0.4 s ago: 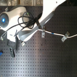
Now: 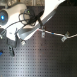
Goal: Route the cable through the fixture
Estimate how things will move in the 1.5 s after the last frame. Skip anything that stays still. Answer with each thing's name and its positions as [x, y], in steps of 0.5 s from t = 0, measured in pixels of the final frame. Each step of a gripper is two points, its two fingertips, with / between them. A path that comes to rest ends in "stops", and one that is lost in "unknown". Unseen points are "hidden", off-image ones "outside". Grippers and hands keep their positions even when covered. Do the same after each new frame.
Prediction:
robot's right gripper: [19, 28]/[19, 27] [22, 28]/[22, 27] [20, 30]/[20, 29] [20, 29]/[21, 28]

